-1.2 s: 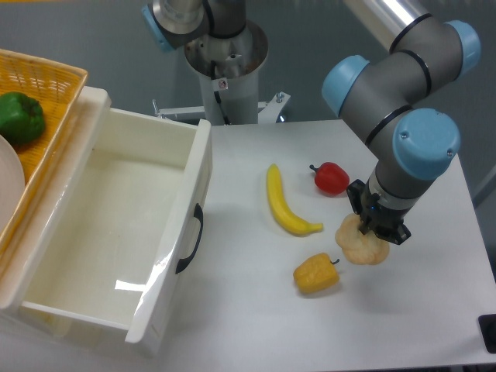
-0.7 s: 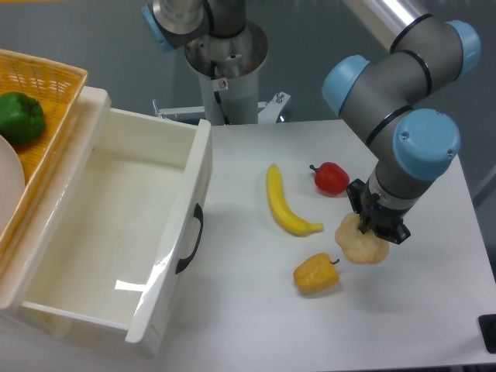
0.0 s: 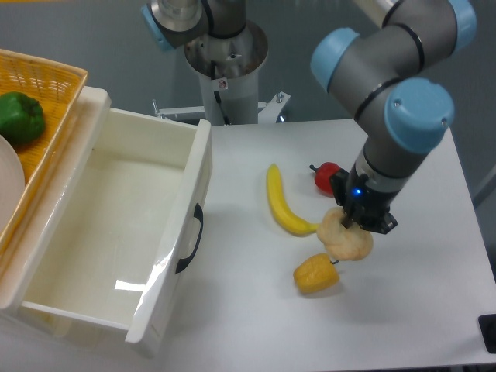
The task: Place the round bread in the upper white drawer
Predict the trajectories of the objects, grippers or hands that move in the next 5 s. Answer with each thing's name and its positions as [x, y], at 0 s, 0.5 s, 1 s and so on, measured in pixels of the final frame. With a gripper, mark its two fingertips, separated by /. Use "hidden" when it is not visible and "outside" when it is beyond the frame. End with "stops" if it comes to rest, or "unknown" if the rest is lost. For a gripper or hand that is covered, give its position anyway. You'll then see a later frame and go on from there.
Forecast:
round bread: [345, 234] [308, 228] [243, 213] [177, 198] [150, 215] [125, 234] [112, 245] stops
gripper: [348, 222]/[348, 222] [309, 214]/[309, 214] [250, 198]/[250, 198] [179, 184]/[179, 184] [137, 186]/[137, 185] [127, 217]/[96, 179] [142, 217]/[106, 181] [231, 220]/[186, 190] [316, 230]/[267, 204] [376, 234]/[330, 212] [403, 247]/[364, 218]

